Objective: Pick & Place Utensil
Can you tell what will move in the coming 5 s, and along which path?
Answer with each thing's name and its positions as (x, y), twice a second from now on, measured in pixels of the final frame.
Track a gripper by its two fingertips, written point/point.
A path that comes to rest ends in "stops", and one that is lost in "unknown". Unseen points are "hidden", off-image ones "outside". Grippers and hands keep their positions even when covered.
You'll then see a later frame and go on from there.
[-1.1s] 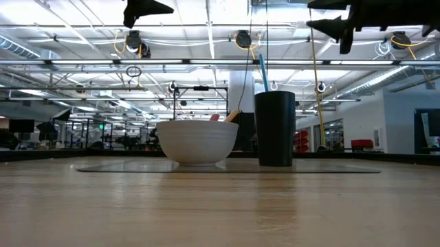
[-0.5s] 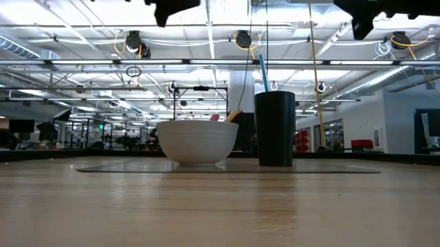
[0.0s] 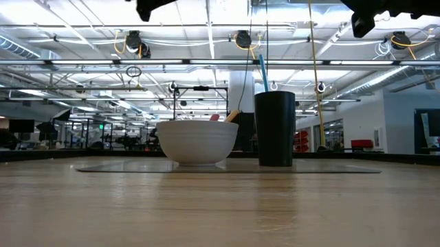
robot's left gripper: outside (153, 8)/outside (124, 14)/outside (110, 21)/(95, 3) (97, 9)/outside (100, 29)/(78, 11) (100, 55)/(78, 40) (102, 57)/(82, 43) stops
robot's right gripper: outside outside outside/(337, 2) outside/(338, 9) outside/(336, 13) outside/(334, 13) outside/(334, 14) outside/(334, 19) (358, 8)/(341, 26) (360, 28)/(343, 44) (370, 21)/(352, 37)

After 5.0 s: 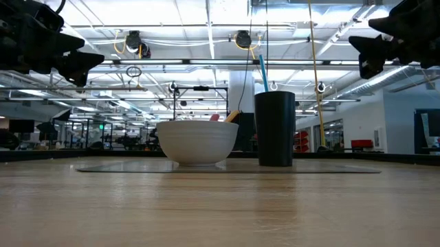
robot's right gripper: (370, 21)/(352, 37) (354, 39)/(342, 52) (354, 50)/(342, 64) stops

